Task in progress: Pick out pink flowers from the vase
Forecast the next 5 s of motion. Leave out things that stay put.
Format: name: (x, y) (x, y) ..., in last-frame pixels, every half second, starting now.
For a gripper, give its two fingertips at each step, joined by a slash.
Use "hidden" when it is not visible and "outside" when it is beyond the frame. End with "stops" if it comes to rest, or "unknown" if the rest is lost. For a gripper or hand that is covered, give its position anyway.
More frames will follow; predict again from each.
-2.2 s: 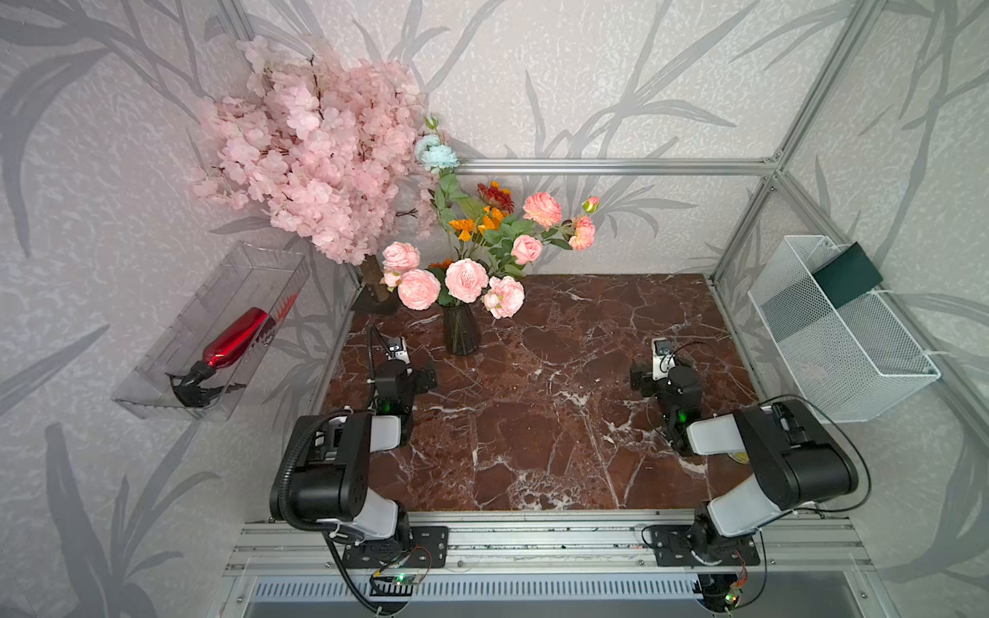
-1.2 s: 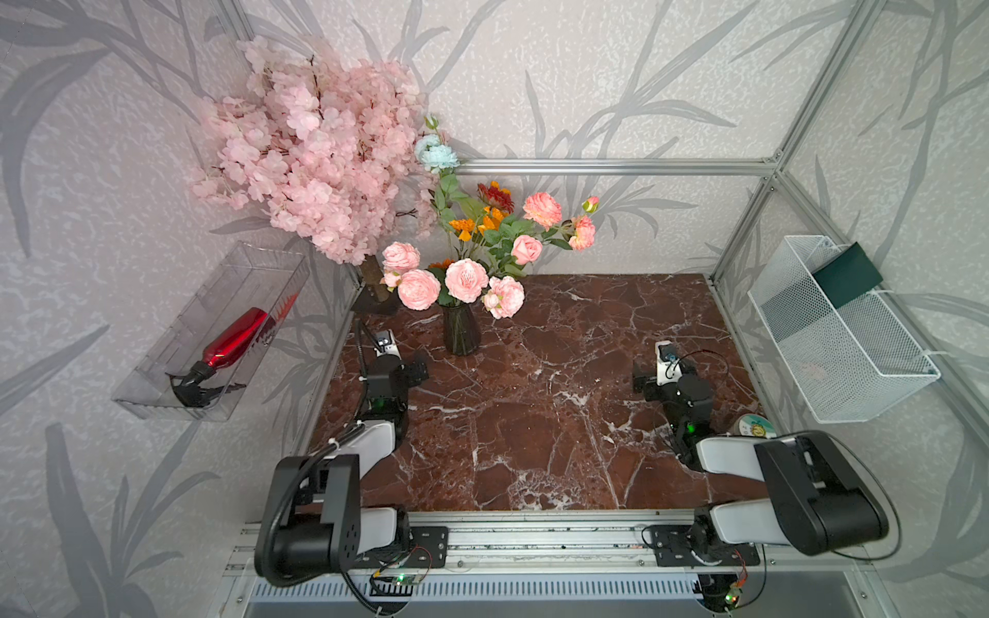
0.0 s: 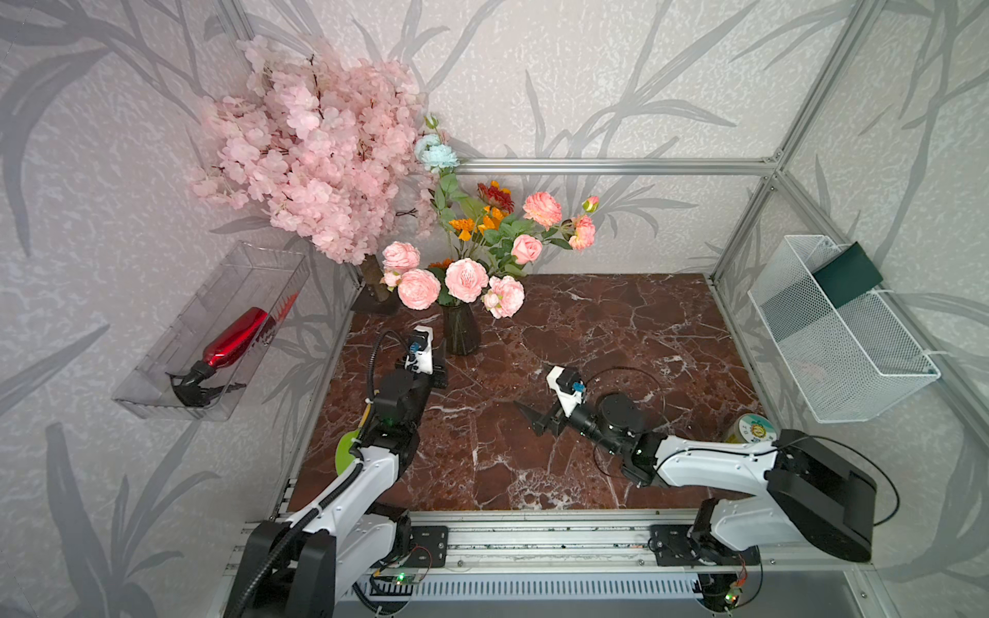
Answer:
pale pink peony stem: (481, 297) (481, 297) (482, 294) (478, 285) (473, 278) (456, 258) (429, 240) (398, 224) (423, 241) (468, 279) (483, 297)
left gripper: (414, 343)/(443, 349) (434, 321)/(459, 328) (447, 311)/(469, 317) (458, 307)/(468, 309) (458, 297)/(464, 299) (445, 281)/(452, 283) (432, 266)/(440, 269) (420, 252)/(428, 256) (456, 274)/(462, 280) (495, 314)/(499, 320) (506, 334)/(509, 341)
right gripper: (515, 403)/(541, 377) (504, 409)/(535, 382) (508, 408)/(539, 375) (510, 407)/(541, 371) (510, 405)/(541, 368) (504, 396)/(538, 359) (504, 391)/(540, 351) (506, 386)/(543, 344) (516, 383)/(545, 341) (510, 378)/(532, 343) (504, 372)/(520, 348)

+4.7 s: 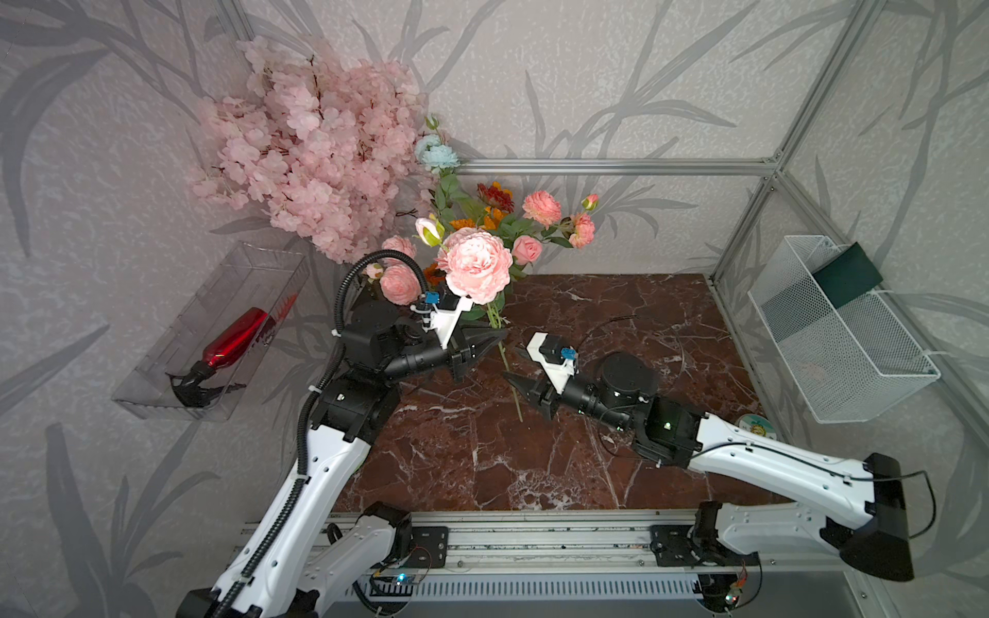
pale pink peony stem: (481, 294) (485, 299) (489, 305) (554, 301) (636, 297) (635, 334) (635, 341) (631, 353) stops
left gripper: (504, 328)/(507, 334) (508, 338)/(510, 346) (512, 349)/(513, 358) (491, 356)/(512, 380) (495, 351)/(519, 377) (502, 356)/(524, 379) stops
right gripper: (502, 375)/(522, 345) (505, 370)/(518, 350) (508, 364)/(514, 356) (564, 352)/(570, 347) (640, 348)/(646, 346) (643, 352)/(649, 351) (638, 354)/(644, 352) (635, 364)/(642, 362) (630, 367)/(646, 365) (627, 362)/(647, 358) (624, 354)/(646, 349)

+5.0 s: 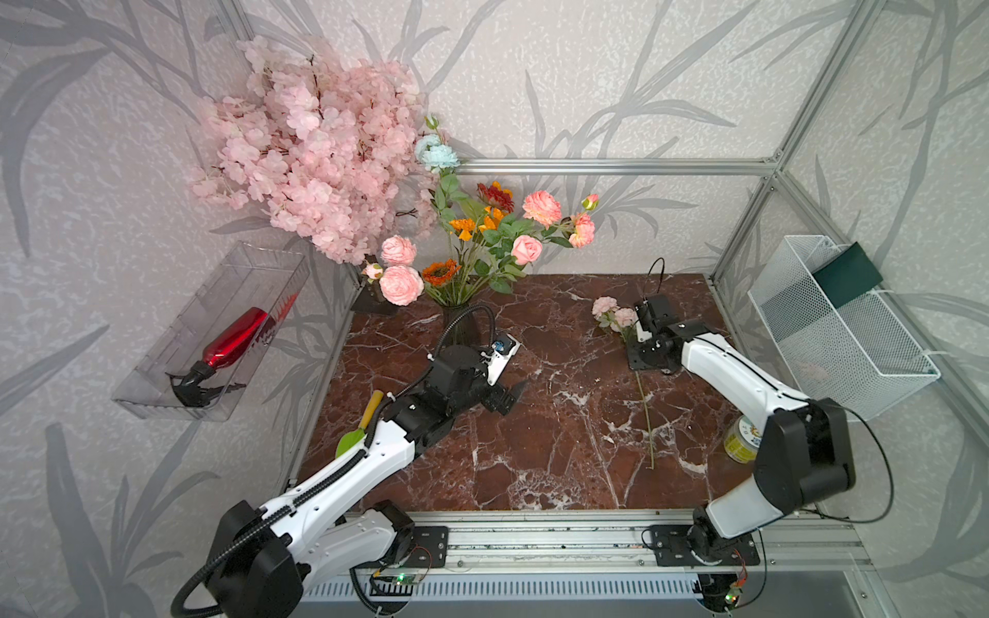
left gripper: (504, 357)/(527, 380) (474, 365)/(500, 383) (434, 359)/(464, 369) (410, 340)/(440, 343) (415, 317)/(442, 322) (414, 304)/(439, 308) (421, 300)/(441, 305) (426, 300)/(435, 303) stops
right gripper: (624, 354)/(646, 349) (592, 364)/(615, 349) (560, 378)/(584, 358) (538, 388)/(563, 368) stops

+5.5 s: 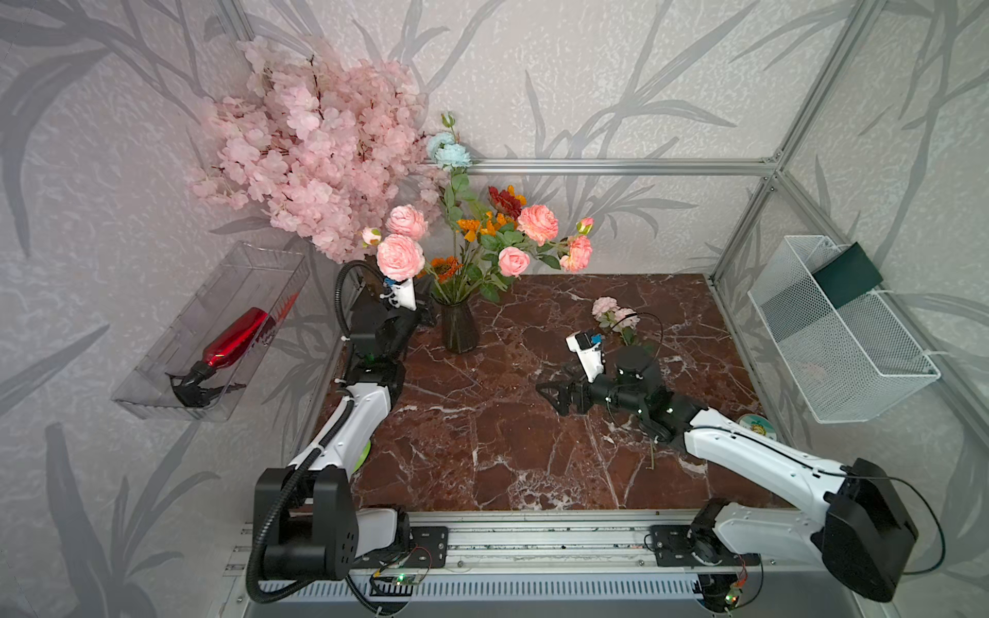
pink peony stem: (411, 264) (371, 229) (368, 232) (451, 292) (472, 304) (482, 309) (512, 310) (595, 318) (655, 345) (640, 357) (630, 364)
left gripper: (423, 289)/(431, 292) (404, 249)/(412, 253) (414, 258)/(420, 264) (476, 328)/(479, 334) (494, 343)/(497, 348) (503, 348)/(506, 358) (495, 348)/(507, 367) (473, 343)/(498, 366) (474, 345)/(499, 369) (485, 359)/(508, 383) (492, 368)/(513, 391)
right gripper: (535, 388)/(558, 366) (529, 379)/(553, 355) (519, 383)/(542, 352) (508, 382)/(529, 351) (501, 378)/(521, 353) (503, 373)/(514, 360) (528, 369)/(533, 364) (602, 369)/(608, 365) (655, 371)/(661, 368) (642, 374)/(648, 371) (633, 375)/(640, 372)

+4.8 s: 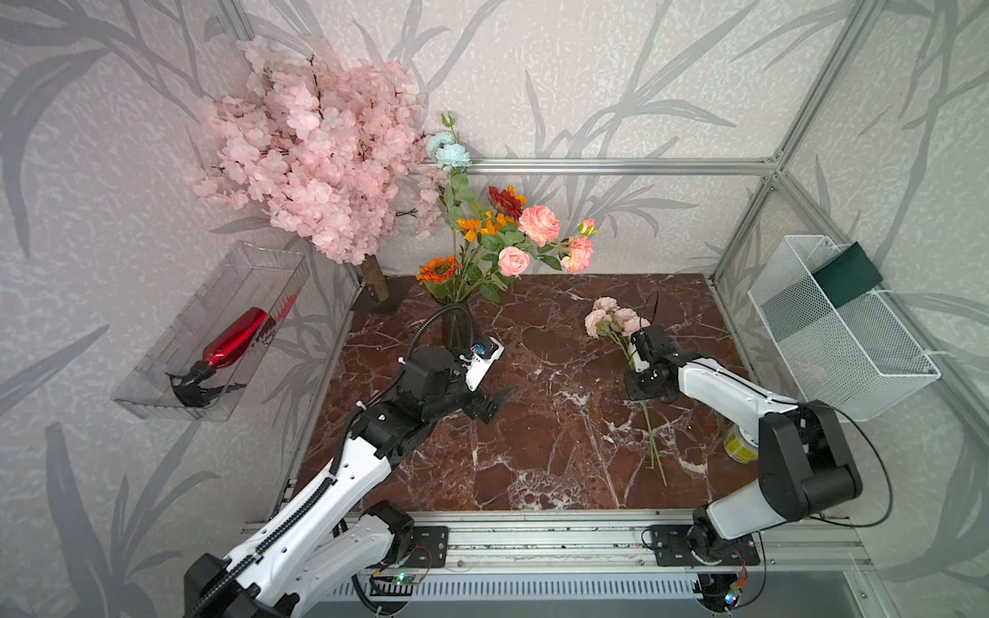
single pink rose: (493, 283) (493, 283) (493, 283) (493, 283) (493, 283) (493, 283) (493, 283) (493, 280) (486, 269) (478, 256) (464, 237)
left gripper: (491, 368)/(513, 391) (493, 370)/(514, 393) (494, 374)/(516, 397) (493, 375)/(515, 399) (473, 368)/(496, 389) (454, 339)/(477, 354) (456, 305)/(476, 318) (461, 299)/(475, 309) (461, 293)/(471, 299) (459, 285)/(466, 289) (449, 271)/(456, 275)
right gripper: (634, 375)/(640, 372) (633, 375)/(639, 372) (632, 375)/(638, 372) (625, 377)/(644, 372) (623, 357)/(640, 346) (578, 373)/(598, 357) (540, 396)/(563, 376) stops

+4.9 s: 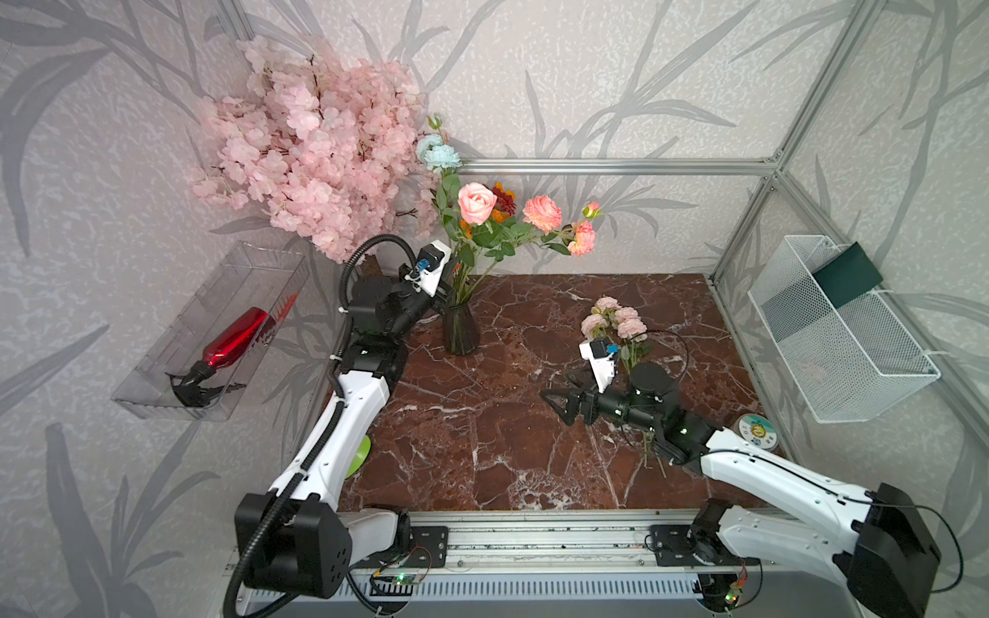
single pink rose: (470, 243) (423, 204) (482, 273) (508, 303) (513, 307) (519, 306) (569, 319) (620, 332) (657, 343) (642, 346) (627, 348)
left gripper: (453, 277)/(459, 280) (428, 236)/(434, 243) (494, 312)/(498, 318) (513, 338)/(515, 345) (518, 345)/(519, 349) (515, 340)/(521, 354) (515, 344)/(526, 361) (516, 348)/(531, 368) (516, 351)/(534, 374) stops
right gripper: (541, 394)/(564, 372) (538, 375)/(562, 354) (527, 377)/(549, 354) (516, 371)/(535, 352) (510, 362)/(521, 352) (510, 365)/(515, 360) (562, 365)/(568, 361) (615, 365)/(621, 362) (654, 365)/(660, 363) (641, 364)/(647, 362) (628, 363)/(634, 362)

